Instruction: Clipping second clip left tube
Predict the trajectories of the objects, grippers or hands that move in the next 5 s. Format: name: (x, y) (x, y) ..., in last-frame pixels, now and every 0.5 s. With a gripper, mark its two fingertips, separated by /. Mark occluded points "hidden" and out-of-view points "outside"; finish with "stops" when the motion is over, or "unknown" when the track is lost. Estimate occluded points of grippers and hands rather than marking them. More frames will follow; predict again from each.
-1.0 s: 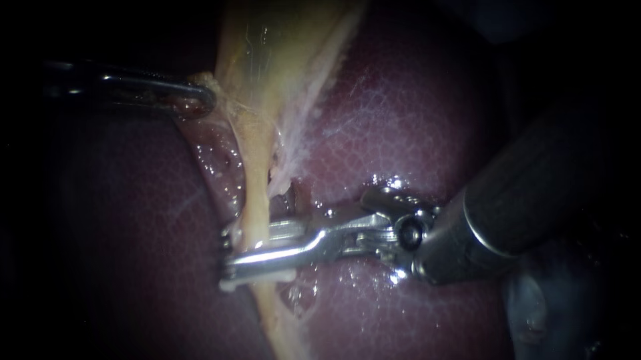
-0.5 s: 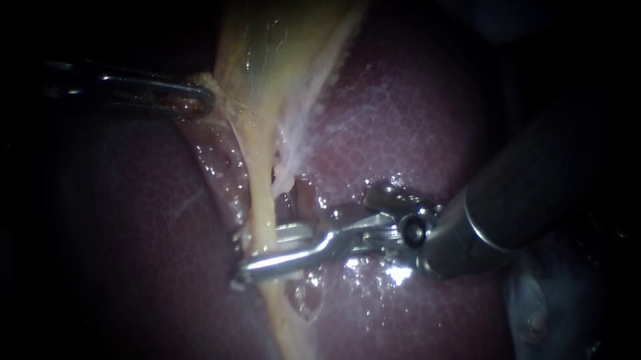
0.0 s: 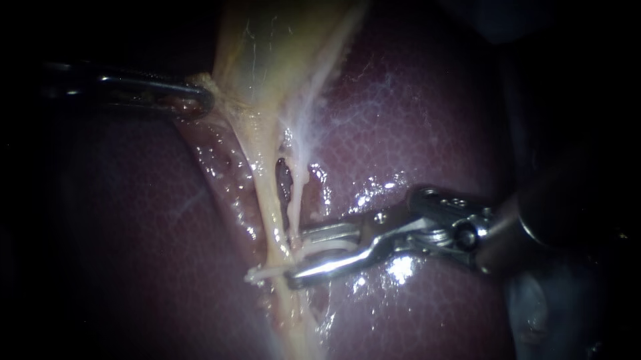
white surgical clip: (324, 252) (360, 248) (346, 248) (332, 247) (319, 243) (295, 243) (279, 249) (274, 259) (272, 262) (271, 262) (266, 260)
right gripper: (287, 279)/(283, 243) (322, 276)/(314, 231) (308, 276)/(303, 231) (294, 275)/(291, 230) (280, 268)/(282, 226) (256, 269)/(259, 227) (239, 273)/(240, 233) (236, 286)/(230, 245) (234, 288)/(225, 249) (233, 277)/(225, 254) (224, 270)/(221, 258)

